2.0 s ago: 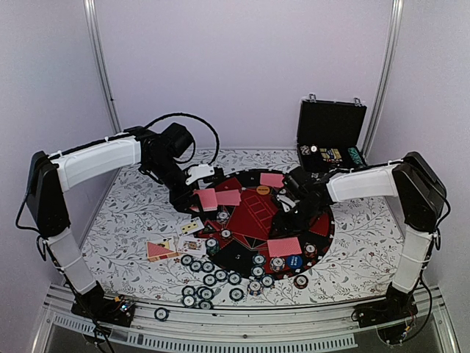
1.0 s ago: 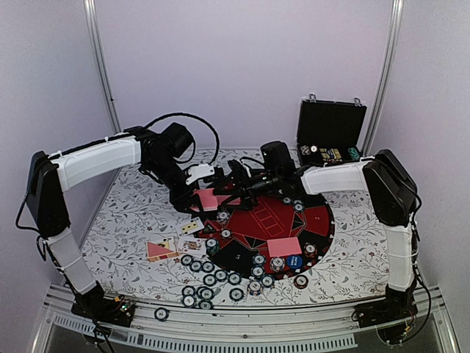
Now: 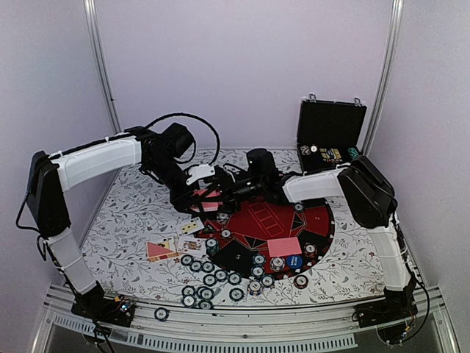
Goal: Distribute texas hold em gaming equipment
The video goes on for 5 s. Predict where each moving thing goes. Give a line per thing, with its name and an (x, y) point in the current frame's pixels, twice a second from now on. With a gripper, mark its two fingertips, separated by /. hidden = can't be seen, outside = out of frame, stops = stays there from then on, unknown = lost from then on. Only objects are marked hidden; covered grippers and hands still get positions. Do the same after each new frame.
red-backed diamonds playing card: (206, 199) (209, 198) (212, 197) (238, 188) (264, 180) hidden (270, 207) (270, 206) (267, 206) stops
robot's right gripper: (201, 200)/(206, 209) (208, 199)/(211, 205) (218, 196)/(219, 198) (238, 190)/(238, 190) (276, 177)/(276, 177) (274, 190)/(274, 190) (262, 205)/(267, 201) (247, 216)/(260, 209) (265, 211)/(279, 211) (261, 212)/(273, 214) (258, 211)/(269, 213)

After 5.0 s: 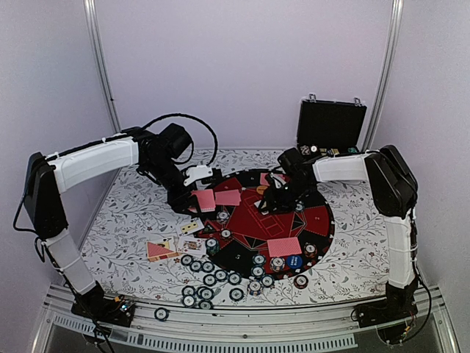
robot's right gripper: (258, 211)/(269, 213) (252, 209)/(263, 212) (232, 188)/(241, 198) (212, 198)/(220, 210) (206, 197)/(212, 210) (199, 198)/(204, 210) (210, 198)/(213, 205) (217, 196)/(217, 197) (223, 195)/(223, 195) (223, 191)/(228, 204) (203, 194)/(209, 207)

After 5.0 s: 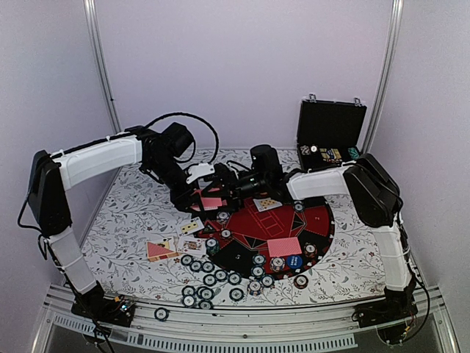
red-backed diamonds playing card: (209, 198) (209, 198) (208, 198) (209, 197) (207, 198) (206, 199) (206, 199) (206, 198) (207, 198) (213, 196) (225, 192)
robot's right gripper: (203, 194)/(209, 207) (203, 199)/(206, 207) (213, 198)/(214, 202) (217, 198)/(217, 201) (221, 197)/(223, 205) (220, 200)/(222, 206) (222, 198)/(225, 206) (215, 196)/(217, 204) (217, 202)/(218, 202) (225, 199)/(225, 199) (238, 195)/(238, 195)

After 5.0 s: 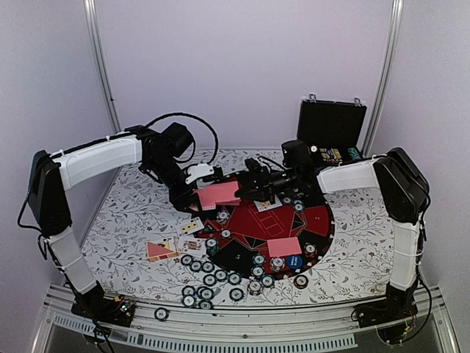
red-backed diamonds playing card: (225, 192) (257, 177) hidden (269, 207) stops
robot's right gripper: (238, 195)/(238, 195) (264, 179)/(265, 179) (270, 186)/(270, 186) (273, 207)/(274, 207) (257, 221)/(263, 216) (251, 194)/(268, 197) (218, 190)/(227, 204) (203, 187)/(210, 202) (199, 194)/(201, 203) (200, 196)/(200, 199) (201, 198)/(201, 201)

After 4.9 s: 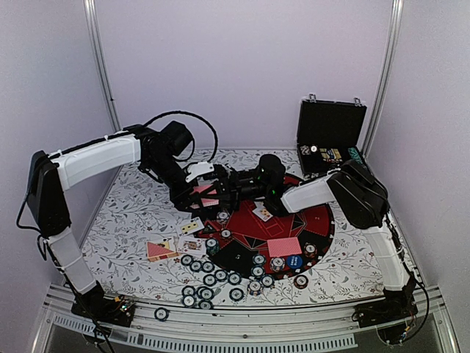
red-backed card deck: (205, 196) (205, 196) (202, 196) (201, 199) (200, 200) (200, 201) (200, 202) (199, 204) (199, 206) (201, 205) (203, 204)
red-backed playing card: (206, 195) (205, 195) (202, 195) (201, 197) (200, 199) (200, 199) (200, 201) (200, 203) (200, 204) (202, 204) (205, 203)
robot's left gripper: (199, 198)/(203, 213) (199, 197)/(201, 212) (196, 195)/(199, 210) (196, 186)/(199, 211) (196, 192)/(198, 216) (196, 194)/(198, 216) (196, 197)/(197, 214) (195, 199)/(196, 216) (195, 200)/(195, 217) (196, 200)/(196, 217) (198, 199)/(199, 216)
robot's right gripper: (201, 198)/(201, 201) (200, 198)/(200, 201) (200, 200)/(200, 204) (200, 204)/(201, 208) (199, 204)/(199, 208) (199, 205)/(199, 209) (198, 204)/(199, 211) (197, 204)/(199, 211) (200, 205)/(201, 210) (202, 204)/(203, 207) (206, 203)/(207, 205)

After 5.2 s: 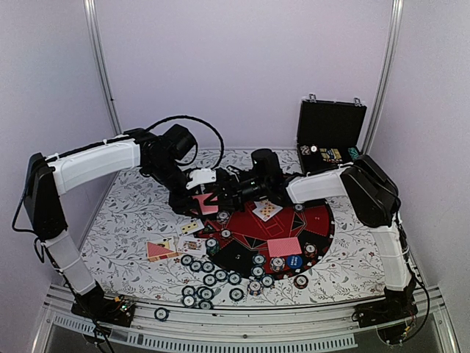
red-backed playing card: (206, 203) (202, 204) (202, 204) (202, 204) (204, 205) (206, 204) (207, 205) (205, 206) (204, 207) (209, 206) (217, 205)
robot's right gripper: (208, 203)/(209, 206) (207, 195)/(211, 204) (198, 203)/(203, 211) (202, 204)/(206, 211) (207, 204)/(209, 208) (209, 205)/(211, 207) (214, 203)/(218, 209) (211, 201)/(215, 207) (212, 205)/(214, 208) (218, 204)/(218, 205) (252, 197)/(252, 198)

